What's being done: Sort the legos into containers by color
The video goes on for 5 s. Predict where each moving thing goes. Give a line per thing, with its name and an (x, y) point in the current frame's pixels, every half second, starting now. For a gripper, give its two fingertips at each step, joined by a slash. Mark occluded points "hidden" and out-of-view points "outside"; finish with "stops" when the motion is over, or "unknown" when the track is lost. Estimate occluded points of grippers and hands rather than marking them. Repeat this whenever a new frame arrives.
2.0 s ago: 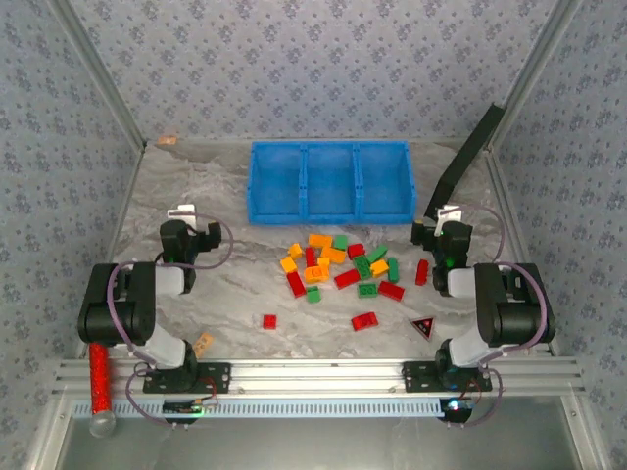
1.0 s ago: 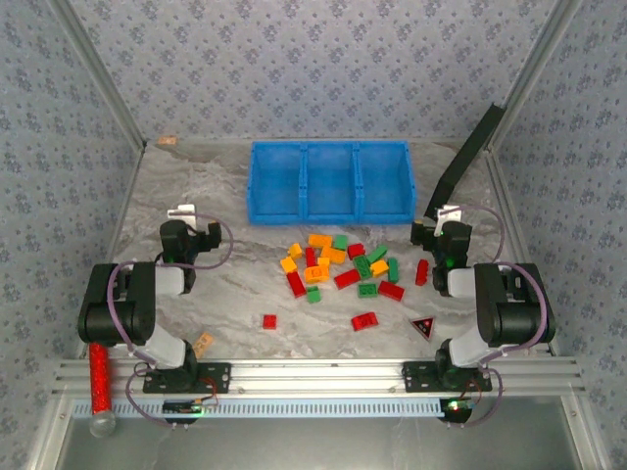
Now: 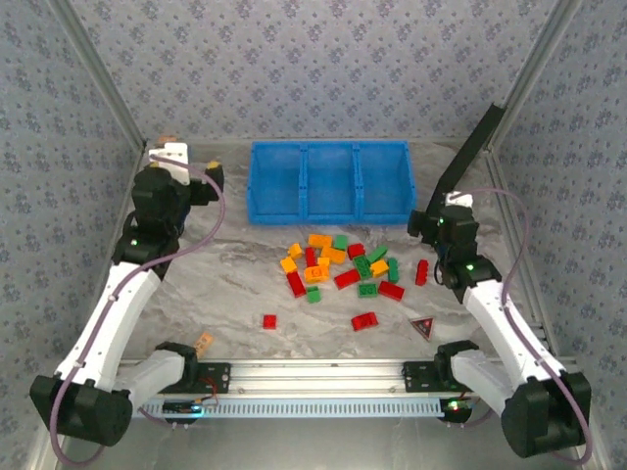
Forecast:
narrow red brick: (421, 272) (421, 272) (421, 272) (423, 269) (409, 238) (385, 197) (383, 195) (381, 198) stops
small yellow brick: (288, 264) (288, 264) (288, 264) (288, 264) (288, 264) (288, 264) (288, 264) (288, 264) (286, 266) (280, 261) (276, 243)
robot's left gripper: (171, 164)/(213, 165) (210, 179)/(247, 192) (222, 192)/(257, 206) (221, 223)/(255, 231) (226, 281)/(258, 276) (248, 272)/(277, 263) (267, 263)/(296, 255) (275, 269)/(302, 262) (276, 270)/(298, 265) (275, 270)/(285, 268) (268, 251)/(279, 249)
robot's right gripper: (421, 213)/(458, 221) (420, 254)/(446, 267) (417, 267)/(435, 276) (423, 272)/(430, 276) (405, 231)/(414, 232) (378, 192)/(386, 192) (376, 192)/(384, 191) (374, 194)/(388, 193) (376, 190)/(388, 191) (389, 223)/(402, 224) (389, 260)/(402, 262)

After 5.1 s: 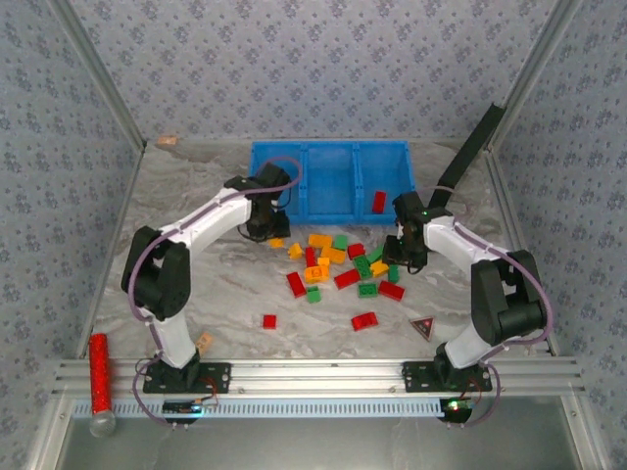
small yellow brick: (275, 240) (277, 206) (275, 192) (275, 190) (277, 198) stops
narrow green brick: (393, 269) (393, 269) (394, 270) (398, 273) (394, 255) (373, 202) (340, 190) (328, 198) (325, 204) stops
robot's left gripper: (271, 239)/(282, 237) (274, 198)/(284, 196) (270, 187)/(280, 185) (270, 185)/(280, 184) (271, 199)/(284, 197) (266, 195)/(284, 192) (254, 208)/(276, 206) (254, 267)/(277, 263) (273, 279)/(296, 278) (301, 265)/(327, 266) (302, 270)/(330, 272)
robot's right gripper: (389, 261)/(402, 263) (386, 260)/(396, 262) (389, 263)/(401, 266) (393, 265)/(400, 267) (400, 249)/(407, 251) (377, 190)/(384, 190) (332, 179)/(339, 178) (321, 192)/(327, 191) (319, 202)/(328, 200) (318, 195)/(332, 193) (324, 180)/(341, 178)

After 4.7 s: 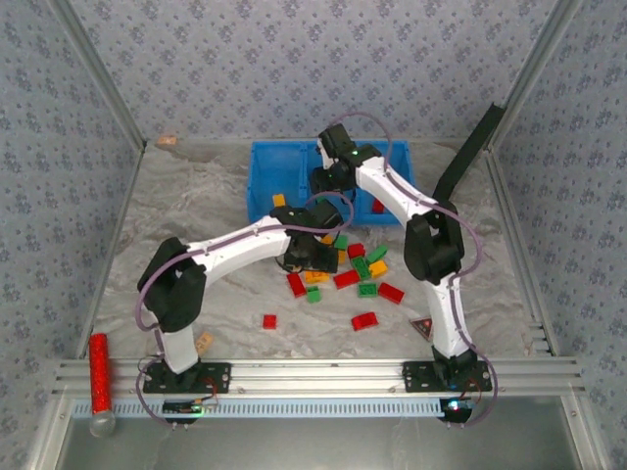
rounded yellow printed brick: (315, 274) (315, 274) (316, 275) (314, 268) (311, 256) (306, 240) (294, 214) (281, 187) (278, 194) stops
long red brick: (391, 293) (391, 293) (391, 293) (391, 293) (391, 293) (391, 293) (390, 292) (390, 291) (400, 277) hidden hidden
wide green brick: (367, 290) (367, 290) (367, 290) (367, 290) (367, 290) (366, 290) (359, 290) (353, 291) stops
robot's left gripper: (300, 266)/(328, 268) (304, 270)/(332, 272) (304, 274)/(333, 276) (309, 275)/(332, 277) (303, 270)/(323, 271) (296, 234)/(318, 234) (275, 193)/(297, 192) (270, 186)/(291, 185) (265, 197)/(286, 196) (266, 197)/(290, 195) (265, 204)/(293, 202)
robot's right gripper: (317, 187)/(333, 184) (333, 176)/(352, 173) (377, 206)/(400, 207) (386, 259)/(413, 270) (378, 288)/(408, 303) (375, 287)/(403, 301) (380, 289)/(402, 300) (381, 287)/(400, 296) (395, 250)/(415, 257) (394, 183)/(413, 187) (381, 183)/(399, 185)

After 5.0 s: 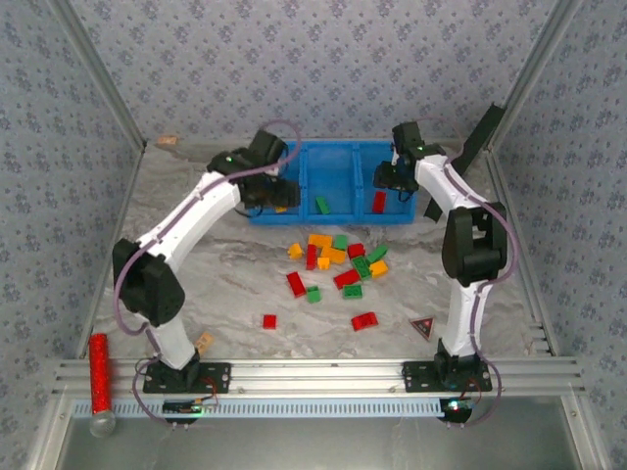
small green brick: (312, 294) (312, 294) (312, 294) (312, 294) (312, 294) (311, 292) (314, 278) hidden hidden (331, 205) (340, 204)
robot's left gripper: (264, 202)/(292, 200) (276, 283)/(304, 283) (293, 298)/(320, 298) (302, 299)/(329, 299) (305, 298)/(329, 298) (305, 297)/(320, 298) (306, 284)/(317, 285) (318, 222)/(328, 223) (322, 193)/(332, 193) (321, 195)/(335, 196) (320, 190)/(336, 192)
robot's right gripper: (381, 183)/(399, 185) (377, 187)/(394, 189) (373, 187)/(394, 190) (371, 188)/(395, 190) (378, 188)/(402, 191) (380, 231)/(404, 233) (365, 299)/(391, 306) (357, 308)/(384, 319) (354, 312)/(382, 329) (355, 309)/(379, 329) (360, 312)/(377, 328)

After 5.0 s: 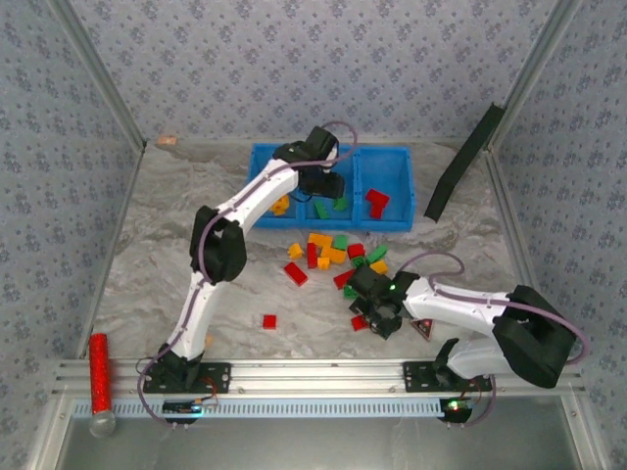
rounded red brick: (364, 321) (377, 283) (389, 245) (393, 211) (386, 199) (384, 198) (388, 200) (392, 202) stops
robot's left gripper: (320, 190)/(336, 192) (289, 209)/(306, 214) (280, 236)/(297, 247) (290, 242)/(309, 250) (284, 251)/(304, 258) (282, 251)/(303, 256) (285, 250)/(300, 254) (287, 250)/(298, 253) (289, 211)/(300, 213) (279, 188)/(290, 190) (278, 185)/(289, 186)
robot's right gripper: (359, 312)/(377, 328) (368, 320)/(377, 325) (386, 240)/(396, 242) (389, 202)/(399, 202) (381, 187)/(391, 188) (375, 185)/(391, 185) (377, 203)/(396, 202) (360, 275)/(381, 274) (344, 288)/(371, 289) (340, 294)/(365, 294) (341, 293)/(357, 292)

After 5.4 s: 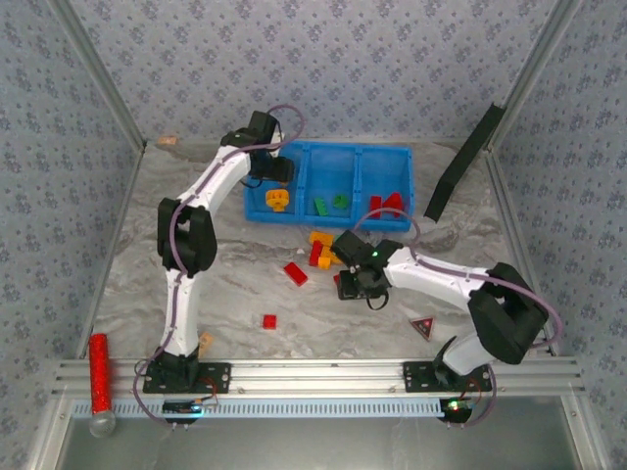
robot's left gripper: (270, 175)/(288, 177) (255, 178)/(275, 180) (246, 263)/(267, 261) (249, 298)/(271, 295) (272, 273)/(294, 272) (303, 257)/(324, 259) (316, 268)/(336, 271) (318, 269)/(339, 271) (312, 256)/(333, 259) (322, 261)/(341, 265) (321, 266)/(334, 269)
robot's right gripper: (346, 293)/(362, 292) (340, 220)/(355, 218) (322, 187)/(336, 184) (316, 197)/(331, 194) (314, 197)/(335, 193) (322, 174)/(343, 170) (379, 192)/(402, 192) (391, 209)/(414, 210) (390, 228)/(413, 231) stops

